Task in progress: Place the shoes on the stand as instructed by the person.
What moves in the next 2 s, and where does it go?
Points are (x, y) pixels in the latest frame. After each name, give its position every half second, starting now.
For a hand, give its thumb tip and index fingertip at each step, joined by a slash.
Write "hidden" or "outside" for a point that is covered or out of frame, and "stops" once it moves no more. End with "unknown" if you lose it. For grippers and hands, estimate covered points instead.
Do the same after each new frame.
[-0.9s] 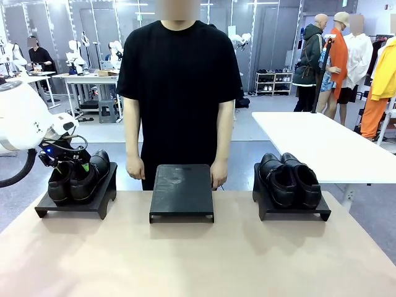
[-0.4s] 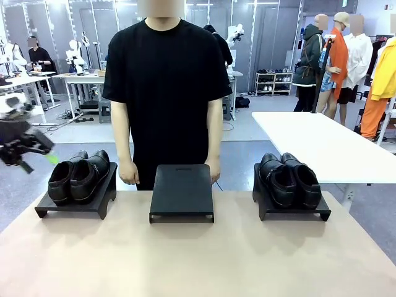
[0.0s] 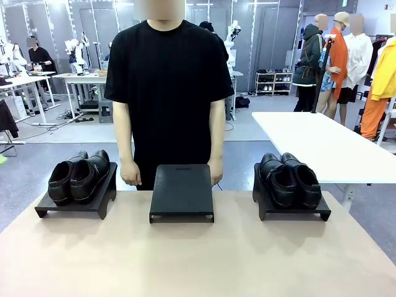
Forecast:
hand on the left: (140, 184)/(135, 185) (144, 185)/(139, 186) (150, 186)/(145, 187) stops
hand on the right: (210, 182)/(212, 186) (212, 186)/(214, 189) (216, 184)/(219, 189) (218, 184)/(221, 190) (219, 185)/(223, 190)

